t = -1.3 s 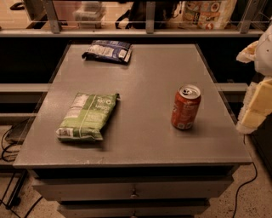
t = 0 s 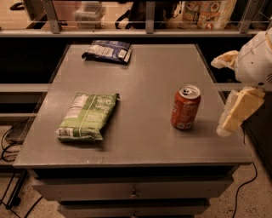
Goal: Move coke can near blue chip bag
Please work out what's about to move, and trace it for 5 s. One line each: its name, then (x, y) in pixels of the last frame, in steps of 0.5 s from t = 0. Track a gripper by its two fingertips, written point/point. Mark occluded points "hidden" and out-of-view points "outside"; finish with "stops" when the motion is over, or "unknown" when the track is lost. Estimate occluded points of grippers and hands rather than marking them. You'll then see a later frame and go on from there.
red coke can: (186, 107) (186, 107) (185, 107) (184, 107) (178, 95) (170, 80) (166, 74) (162, 68) (156, 58) (154, 54) (154, 53)
robot gripper: (221, 133)/(212, 63) (201, 133)/(193, 70) (188, 130)/(181, 79) (182, 119)/(178, 86) (173, 103)/(171, 76) (165, 88)/(163, 61) (160, 82)/(160, 55) (156, 75)/(157, 49) (149, 65)/(151, 42) (147, 60)/(149, 40) (147, 59)/(149, 40)

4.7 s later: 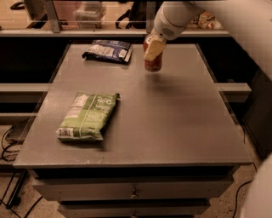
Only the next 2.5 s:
red coke can: (153, 53) (153, 54) (150, 56) (145, 56) (143, 54) (142, 52)
robot gripper: (146, 59)/(148, 40) (146, 60)/(148, 41) (142, 61)/(144, 42) (138, 60)/(140, 42) (135, 58)/(138, 41) (134, 56)/(137, 40)

